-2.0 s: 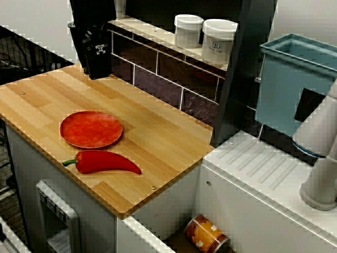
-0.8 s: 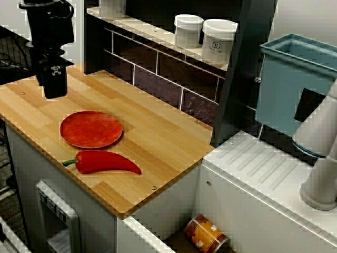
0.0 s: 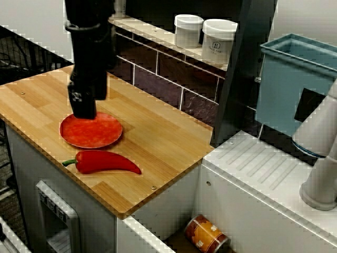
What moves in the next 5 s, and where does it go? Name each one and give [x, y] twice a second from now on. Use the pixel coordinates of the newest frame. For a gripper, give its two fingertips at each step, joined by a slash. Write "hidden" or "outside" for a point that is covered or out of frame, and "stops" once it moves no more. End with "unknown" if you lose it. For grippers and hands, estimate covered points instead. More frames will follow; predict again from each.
red chili pepper: [102, 162] [102, 162] [102, 162] [102, 162] [102, 161] [103, 136] [103, 94] [91, 58] [87, 70] [86, 94] [85, 119]
black robot gripper: [85, 117]/[97, 99] [93, 149]/[99, 125] [94, 146]/[95, 124] [100, 164]/[99, 141] [104, 173]/[102, 157] [105, 147]/[103, 133] [106, 103]/[102, 91] [94, 66]/[90, 57] [89, 73]/[84, 61] [86, 90]/[81, 76] [84, 106]/[77, 91]

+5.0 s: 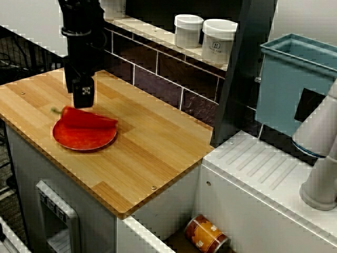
red chili pepper: [85, 119] [84, 122] [83, 124] [83, 124] [83, 124] [83, 124] [83, 124] [83, 125] [82, 125] [83, 123] [76, 103]
black robot gripper: [84, 106]/[77, 91] [78, 54]/[71, 44] [83, 43]/[78, 35] [82, 79]/[84, 65] [78, 107]/[89, 86] [67, 113]/[80, 92] [65, 116]/[75, 95] [80, 131]/[84, 111] [81, 132]/[83, 116] [82, 129]/[83, 116] [76, 108]/[75, 98]

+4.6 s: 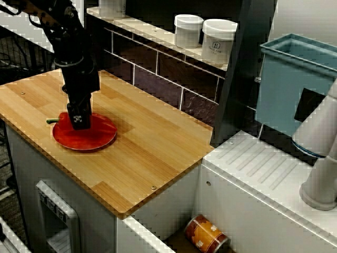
red chili pepper: [83, 123] [74, 98] [65, 73] [67, 73] [65, 86] [66, 94] [67, 98] [67, 98] [67, 98] [70, 99] [74, 102]
black robot gripper: [82, 128]/[83, 115] [74, 104]/[73, 93] [67, 79]/[63, 71] [69, 78]/[65, 69] [71, 89]/[65, 78] [67, 87]/[59, 77] [59, 76]/[49, 68] [54, 81]/[40, 70] [57, 92]/[41, 80] [66, 91]/[50, 81] [78, 85]/[61, 76]

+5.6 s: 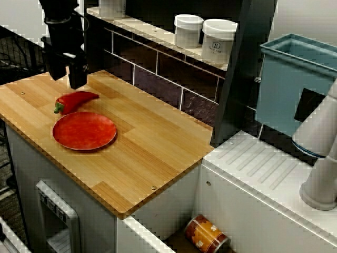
red chili pepper: [74, 102] [69, 101] [66, 100] [67, 90] [72, 74] [89, 87] [94, 112] [92, 122] [90, 132] stops
black robot gripper: [79, 87]/[59, 79] [73, 101]/[53, 92] [67, 101]/[51, 93] [66, 90]/[53, 83] [69, 73]/[56, 66] [83, 86]/[85, 77] [83, 109]/[96, 100] [81, 114]/[95, 103] [78, 119]/[93, 107] [74, 97]/[88, 86] [63, 91]/[74, 75]

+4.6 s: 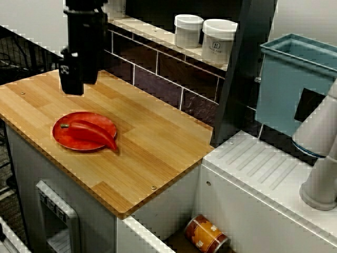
red chili pepper: [89, 133] [89, 133] [89, 133] [89, 133] [89, 133] [89, 133] [89, 133] [89, 132] [92, 97] [89, 71] [79, 74]
black robot gripper: [73, 93]/[87, 83] [63, 90]/[74, 75] [63, 90]/[73, 73] [71, 109]/[86, 94] [76, 123]/[92, 106] [78, 130]/[92, 113] [79, 137]/[93, 120] [79, 139]/[92, 125] [82, 103]/[92, 92] [80, 77]/[88, 67] [71, 80]/[77, 70]

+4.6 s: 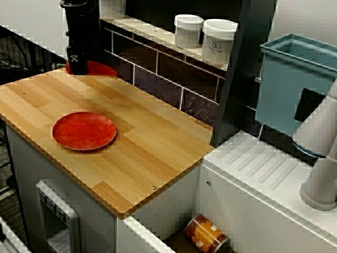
red chili pepper: [87, 68] [77, 75] [66, 82] [59, 92] [57, 99] [57, 99] [57, 99] [57, 99] [57, 99] [59, 96] [62, 86]
black robot gripper: [79, 74]/[86, 64] [69, 81]/[74, 71] [59, 89]/[63, 78] [55, 95]/[58, 81] [52, 90]/[54, 75] [53, 81]/[52, 68] [54, 91]/[52, 77] [49, 98]/[46, 86] [46, 104]/[44, 92] [48, 102]/[46, 92] [51, 93]/[49, 82]

